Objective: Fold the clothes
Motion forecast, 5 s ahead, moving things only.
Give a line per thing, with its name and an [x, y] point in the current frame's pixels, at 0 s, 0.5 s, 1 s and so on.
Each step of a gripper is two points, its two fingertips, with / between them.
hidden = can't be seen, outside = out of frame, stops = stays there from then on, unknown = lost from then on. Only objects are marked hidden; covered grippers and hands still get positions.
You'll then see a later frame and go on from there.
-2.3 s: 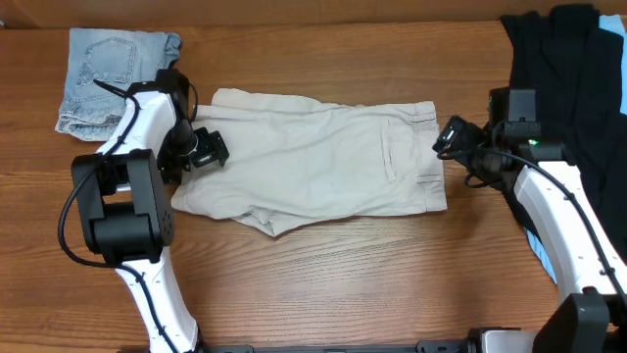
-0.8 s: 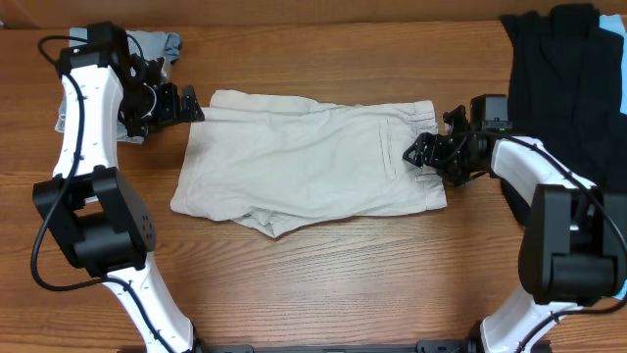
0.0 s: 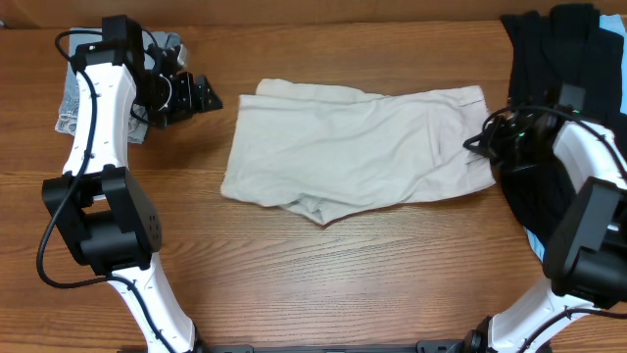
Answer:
beige shorts: [352, 148] [353, 148] [354, 147] [355, 146] [363, 146] [359, 145] [353, 142] [378, 140] [383, 140] [373, 142] [349, 146]
robot's left gripper: [194, 114]/[223, 105] [232, 119]/[263, 119] [244, 135]/[263, 136] [251, 136]/[252, 136] [259, 136]/[259, 136] [264, 138]/[264, 138] [266, 139]/[267, 139] [268, 137]/[268, 137] [279, 131]/[279, 131] [287, 140]/[287, 140] [288, 139]/[288, 139]
robot's right gripper: [467, 145]/[467, 145] [469, 143]/[469, 143] [469, 143]/[470, 144] [468, 146]/[469, 147] [487, 134]/[488, 135] [455, 127]/[456, 128] [445, 121]/[446, 121] [481, 114]/[482, 115] [480, 114]/[481, 115] [462, 109]/[463, 110] [352, 108]/[353, 108]

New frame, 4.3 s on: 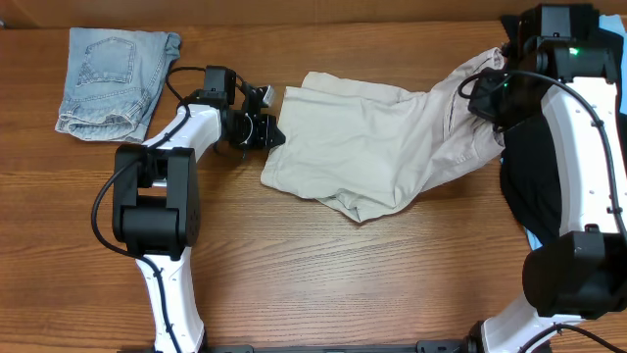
beige shorts: [383, 140] [359, 144] [336, 148] [335, 147] [335, 146] [335, 144] [335, 144] [335, 144] [336, 145] [338, 145] [294, 123]
robot's left gripper: [285, 140]/[285, 140] [288, 139]/[288, 139] [288, 139]/[291, 139] [234, 142]/[260, 133] [182, 110]/[213, 99] [200, 104]/[232, 96] [207, 103]/[245, 96] [255, 133]/[291, 138] [274, 135]/[309, 147] [300, 138]/[302, 139] [290, 124]/[292, 124]
robot's right gripper: [474, 113]/[475, 113] [388, 102]/[389, 102] [326, 125]/[328, 126] [305, 123]/[335, 128] [299, 139]/[299, 139] [289, 162]/[294, 163] [311, 133]/[334, 140] [377, 97]/[413, 116] [381, 99]/[418, 117] [384, 101]/[416, 117] [387, 101]/[417, 116]

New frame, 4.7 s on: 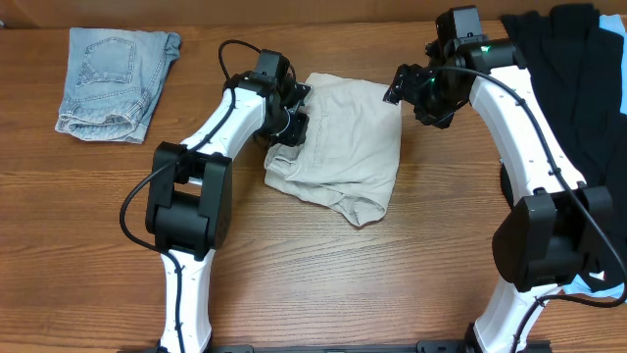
beige shorts: [338, 145] [265, 109] [192, 73] [131, 45] [130, 42] [133, 38] [134, 38] [127, 56] [122, 68] [118, 70] [118, 72]
robot's left gripper: [301, 138]/[302, 139] [256, 79]/[257, 79] [132, 16]/[132, 15] [78, 19]/[79, 17] [57, 27]/[58, 25] [45, 3]/[45, 1] [90, 20]/[90, 18] [81, 44]/[82, 42] [64, 122]/[103, 94] [46, 58]/[98, 47] [94, 104]/[136, 94]

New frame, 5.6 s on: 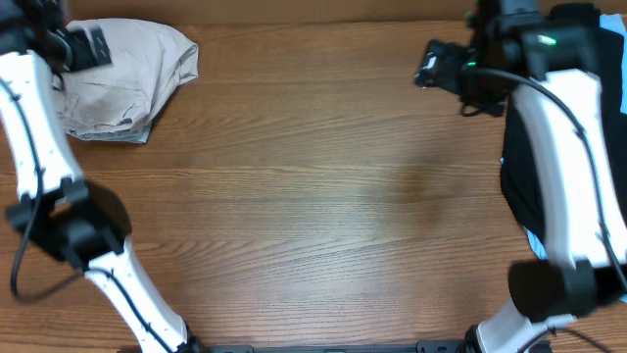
robot's left gripper: [53, 58]/[103, 46] [22, 22]/[77, 1] [24, 23]/[79, 2] [25, 22]/[79, 1] [25, 23]/[80, 2] [25, 23]/[80, 2] [25, 23]/[80, 2] [27, 26]/[81, 5] [52, 40]/[117, 22] [82, 104]/[157, 96] [130, 142]/[192, 143]
robot's right gripper: [421, 81]/[473, 99] [498, 143]/[567, 163] [519, 197]/[591, 206] [470, 131]/[527, 135] [437, 198]/[485, 191] [432, 206]/[480, 199] stops

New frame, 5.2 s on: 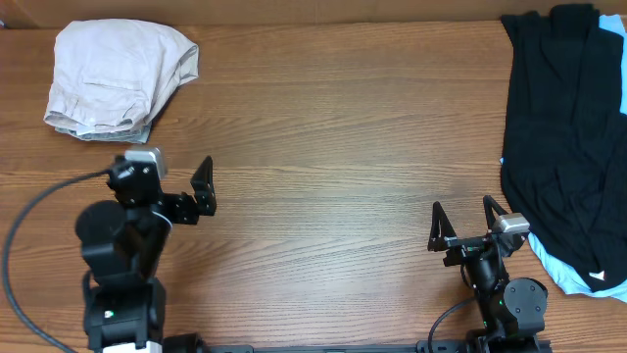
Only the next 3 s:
robot's left gripper: [152, 156]/[207, 159] [160, 183]/[214, 188] [164, 198]/[218, 204] [169, 203]/[223, 208] stops

